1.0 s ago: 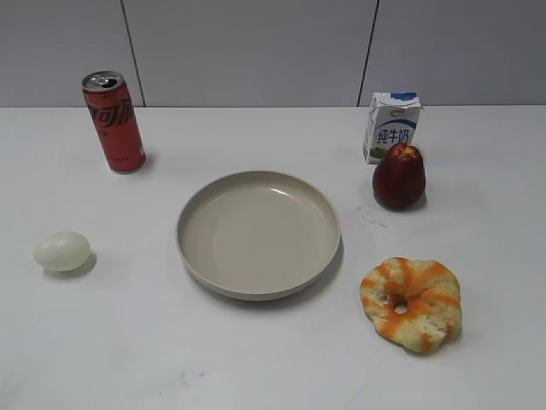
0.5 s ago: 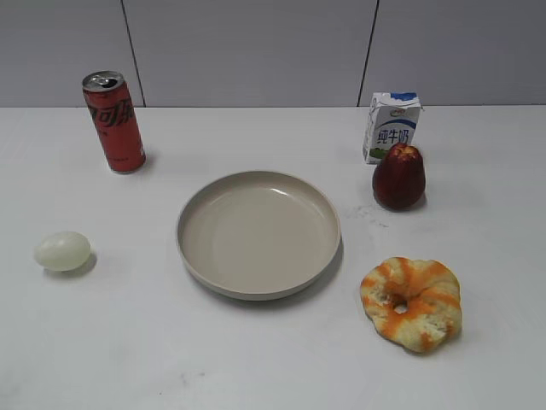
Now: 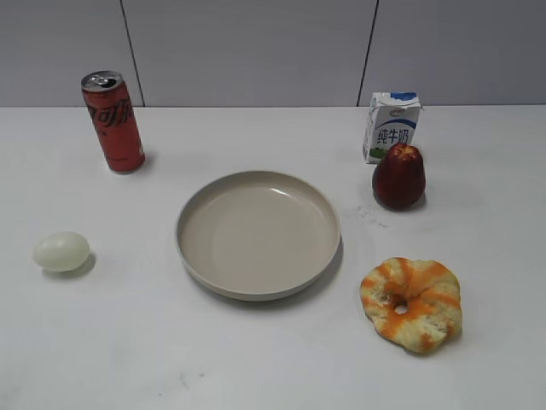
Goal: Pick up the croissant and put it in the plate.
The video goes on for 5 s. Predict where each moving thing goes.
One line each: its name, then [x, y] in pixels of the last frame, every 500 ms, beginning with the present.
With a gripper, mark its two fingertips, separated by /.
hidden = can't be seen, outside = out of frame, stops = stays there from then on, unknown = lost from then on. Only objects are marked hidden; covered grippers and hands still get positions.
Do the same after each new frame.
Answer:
orange-striped ring croissant: [412, 304] [412, 304] [416, 295] [404, 269] [317, 171] [256, 208] [246, 243] stops
robot's right gripper: outside [449, 261]/[494, 258] [408, 287]/[447, 278] [426, 283]/[433, 281] [306, 146]/[312, 143] [263, 208]/[273, 201] [253, 203]/[284, 181] [348, 104]/[387, 91] [526, 94]/outside outside outside

